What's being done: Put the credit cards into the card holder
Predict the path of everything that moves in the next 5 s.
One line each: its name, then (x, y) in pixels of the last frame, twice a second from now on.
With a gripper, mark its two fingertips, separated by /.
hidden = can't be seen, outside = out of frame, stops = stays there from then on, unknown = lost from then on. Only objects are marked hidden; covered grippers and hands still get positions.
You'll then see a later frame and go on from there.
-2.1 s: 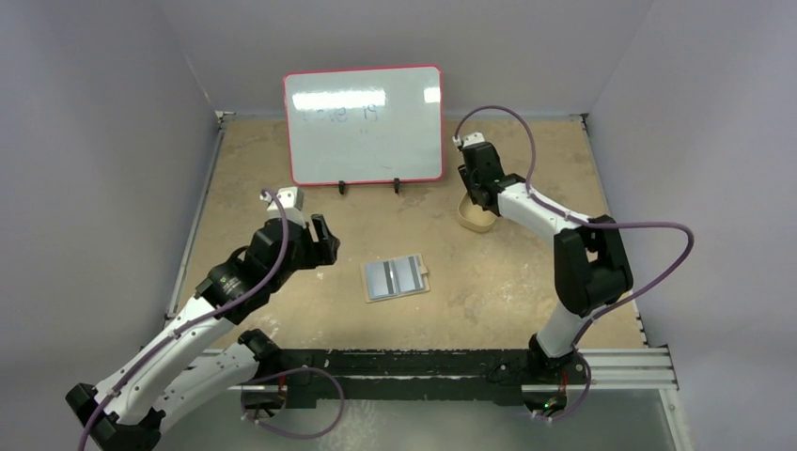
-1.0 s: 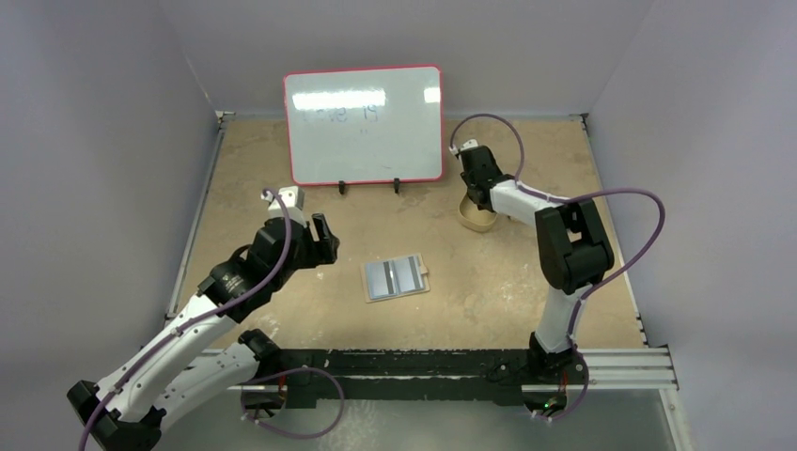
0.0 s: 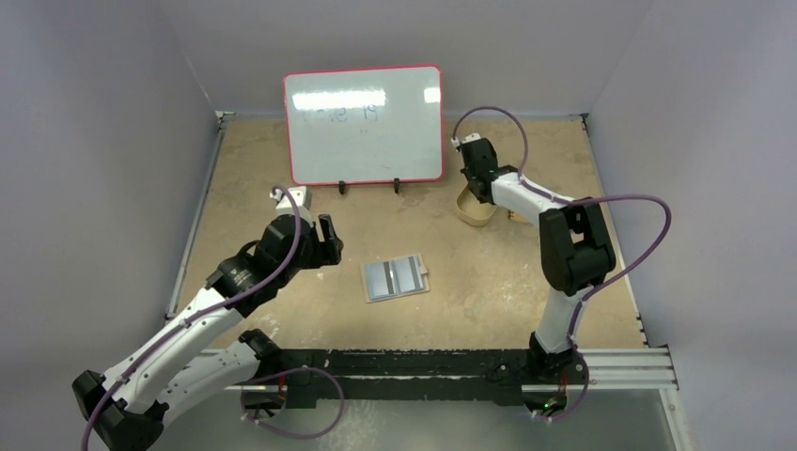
robot's left gripper: (313, 244)/(341, 243) (314, 245)/(342, 244) (333, 249)/(355, 244) (331, 249)/(353, 244) (323, 251)/(347, 247) (322, 251)/(346, 247) (323, 251)/(346, 246) (331, 255)/(353, 249) (358, 246)/(373, 239) (376, 228)/(388, 222) (388, 218)/(389, 218)
robot's right gripper: (492, 189)/(495, 187) (484, 188)/(484, 188) (466, 191)/(467, 191) (478, 192)/(496, 185) (487, 190)/(502, 180) (493, 183)/(499, 179) (492, 179)/(492, 179) (478, 179)/(478, 179) (434, 203)/(434, 203) (406, 225)/(406, 225) (406, 231)/(406, 231)

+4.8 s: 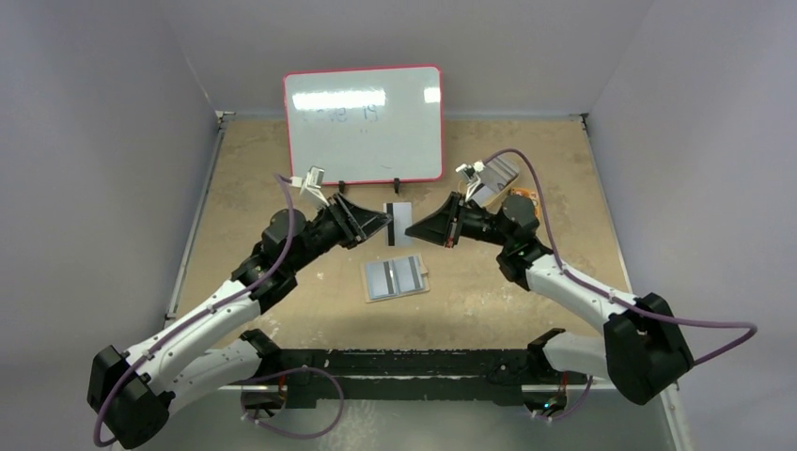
grey card with black stripe: (398, 223) (400, 228) (395, 259) (392, 274) (389, 280) (387, 281) (389, 277) (390, 275) stops
robot's left gripper: (386, 218)/(391, 215) (389, 221)/(389, 220) (386, 247)/(387, 247) (383, 263)/(384, 263) (380, 273)/(381, 273) (377, 275)/(378, 275) (376, 273)/(377, 273) (376, 269)/(377, 269) (376, 265)/(377, 264) (380, 264)/(381, 264) (375, 259)/(376, 258)
robot's right gripper: (406, 229)/(406, 229) (407, 236)/(408, 235) (421, 241)/(429, 240) (426, 263)/(435, 263) (420, 270)/(427, 270) (419, 273)/(424, 272) (418, 274)/(423, 273) stops

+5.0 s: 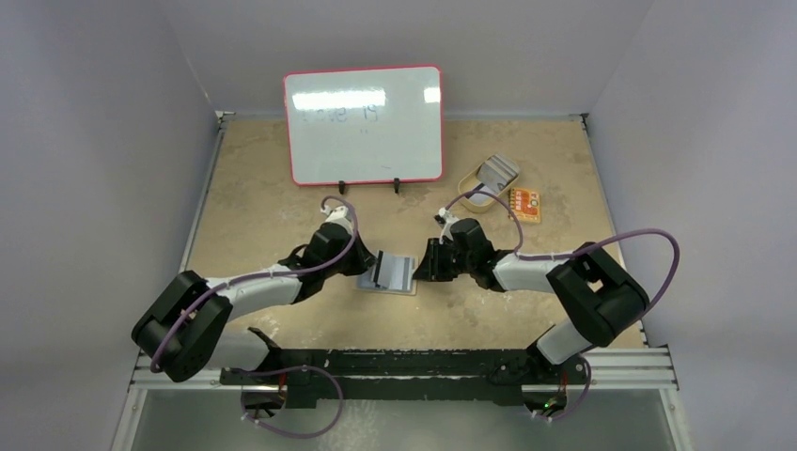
robot's left gripper: (375, 259)/(376, 259) (375, 257)/(376, 257) (376, 259)/(377, 259) (381, 262)/(382, 262) (389, 269)/(390, 269) (379, 267)/(387, 263) (356, 272)/(372, 266) (356, 273)/(372, 267) (357, 271)/(373, 265) (360, 271)/(376, 265) (368, 270)/(383, 264)

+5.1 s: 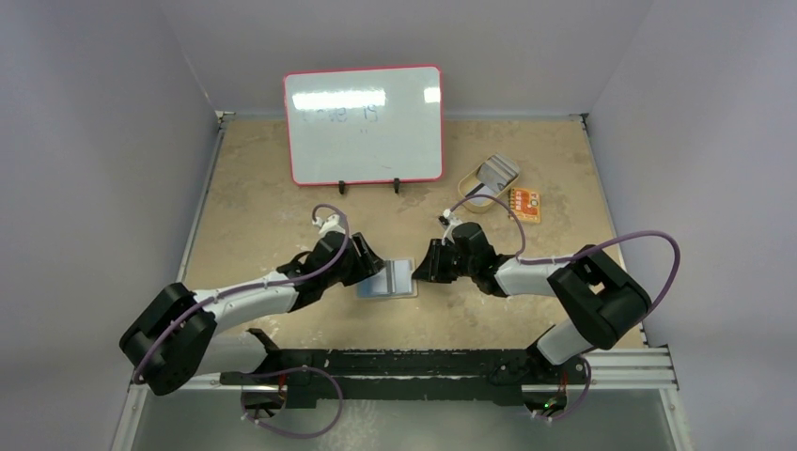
robot's left gripper: (369, 269)/(384, 263) (383, 263)/(396, 256) (391, 263)/(402, 257) (359, 249)/(379, 243) (308, 234)/(337, 232) (296, 236)/(326, 234) (293, 235)/(323, 233) stops
robot's right gripper: (412, 275)/(416, 275) (413, 276)/(417, 276) (422, 255)/(428, 255) (449, 186)/(464, 184) (491, 162)/(507, 157) (496, 166)/(511, 158) (495, 168)/(511, 159) (486, 174)/(503, 164) (495, 175)/(507, 167) (499, 171)/(505, 167) (491, 167)/(491, 167)

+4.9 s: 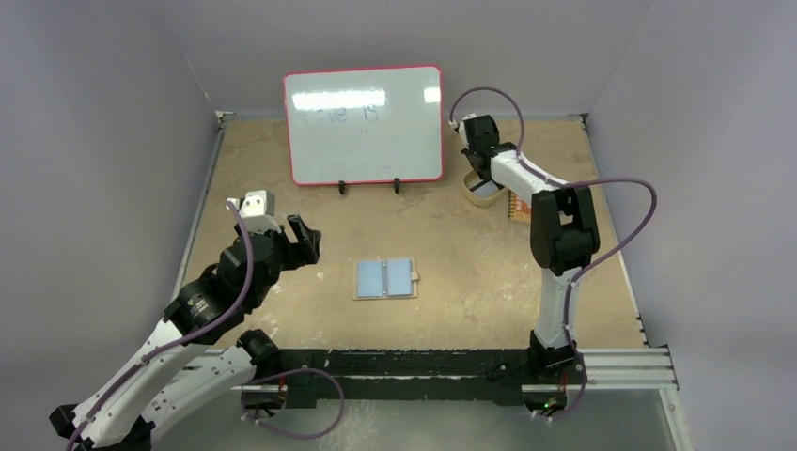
silver printed card: hidden hidden hidden (393, 241) (387, 261) (389, 273) (389, 279) (385, 276) (383, 273) stops
robot's left gripper: (287, 235)/(319, 232) (287, 235)/(320, 232) (311, 245)/(339, 242) (331, 276)/(347, 271) (358, 283)/(362, 282) (356, 288)/(357, 288) stops
robot's right gripper: (495, 167)/(495, 167) (471, 169)/(471, 169) (440, 180)/(440, 180) (393, 242)/(393, 242) (390, 258)/(390, 258) (393, 271)/(393, 271) (394, 276)/(394, 276) (390, 272)/(390, 272) (387, 270)/(387, 270) stops

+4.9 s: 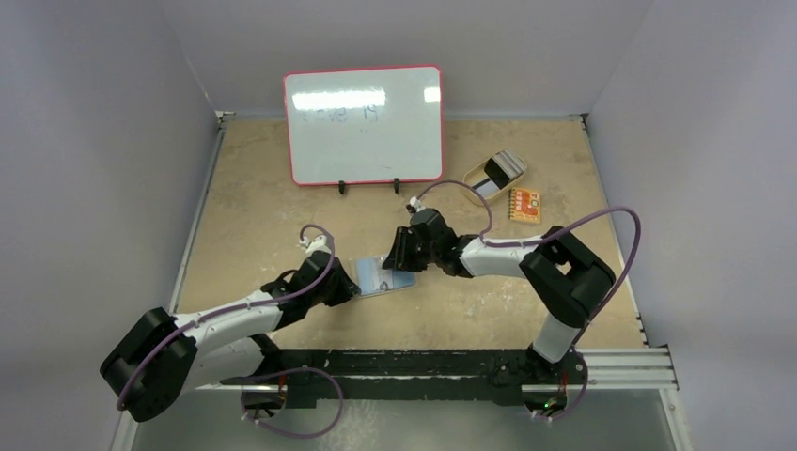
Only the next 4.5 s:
robot's left gripper: (358, 289)/(359, 289) (358, 289)/(359, 289) (357, 289)/(361, 288) (338, 263)/(358, 257) (309, 241)/(337, 237) (302, 243)/(332, 239) (294, 240)/(325, 236) stops
robot's right gripper: (384, 266)/(392, 267) (373, 272)/(381, 272) (371, 275)/(378, 275) (375, 242)/(383, 240) (452, 170)/(465, 166) (495, 172)/(508, 166) (497, 174)/(511, 165) (507, 172)/(514, 167) stops

